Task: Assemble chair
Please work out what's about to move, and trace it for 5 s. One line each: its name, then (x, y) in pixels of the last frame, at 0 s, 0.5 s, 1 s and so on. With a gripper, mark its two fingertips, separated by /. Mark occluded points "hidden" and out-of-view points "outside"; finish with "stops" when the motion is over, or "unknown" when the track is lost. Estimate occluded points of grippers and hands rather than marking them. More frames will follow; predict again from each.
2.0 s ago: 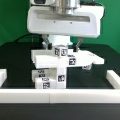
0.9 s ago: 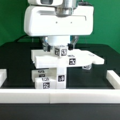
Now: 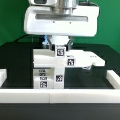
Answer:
gripper: (54, 50)/(64, 51) (54, 50)/(64, 51) (52, 43)/(73, 45) (53, 40)/(74, 42) (64, 40)/(83, 41) (65, 41)/(84, 42) (73, 46)/(89, 47) (74, 47)/(91, 48) (78, 52)/(94, 54) (78, 53)/(94, 55) (78, 56)/(95, 58)

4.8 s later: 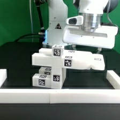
gripper: (78, 55)/(95, 58) (78, 56)/(94, 59) (77, 57)/(94, 60) (77, 59)/(93, 62) (77, 60)/(93, 63) (77, 61)/(93, 64) (77, 61)/(92, 64) (77, 61)/(92, 64) (76, 62)/(92, 65) (81, 63)/(87, 64) (80, 63)/(87, 64)

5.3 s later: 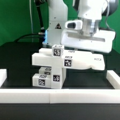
white cube nut with tags: hidden (79, 47) (76, 45) (72, 43) (69, 41) (65, 40) (62, 40) (62, 40) (62, 42) (62, 43) (62, 44)
gripper: (80, 58)/(87, 59) (75, 45)/(82, 46) (74, 46)/(82, 46) (67, 40)/(75, 40) (62, 40)/(70, 40) (59, 39)/(68, 39) (56, 38)/(65, 38) (56, 39)/(65, 39) (56, 41)/(65, 41) (56, 43)/(65, 43) (56, 43)/(65, 43)

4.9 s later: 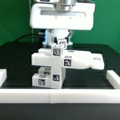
gripper: (56, 43)/(65, 43) (56, 43)/(65, 43) (56, 43)/(65, 43) (57, 42)/(65, 43) (59, 42)/(66, 44) (58, 42)/(67, 44) (54, 42)/(73, 44) (54, 42)/(73, 43) (54, 43)/(71, 42) (56, 43)/(68, 42) (58, 43)/(66, 42)

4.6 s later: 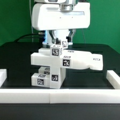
gripper: (57, 43)/(67, 42) (58, 43)/(66, 42) (58, 43)/(66, 43) (58, 42)/(67, 43) (55, 42)/(71, 44) (53, 43)/(73, 43) (54, 43)/(71, 42) (54, 44)/(67, 42) (57, 43)/(63, 42) (57, 43)/(64, 43) (56, 43)/(64, 43)

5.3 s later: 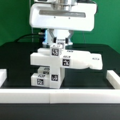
gripper: (56, 43)/(65, 43) (57, 43)/(65, 44) (58, 43)/(65, 44) (53, 43)/(70, 45) (52, 43)/(71, 45) (51, 44)/(70, 44) (52, 45)/(68, 43) (55, 44)/(64, 44) (56, 44)/(64, 44) (56, 44)/(64, 44) (56, 44)/(65, 45)

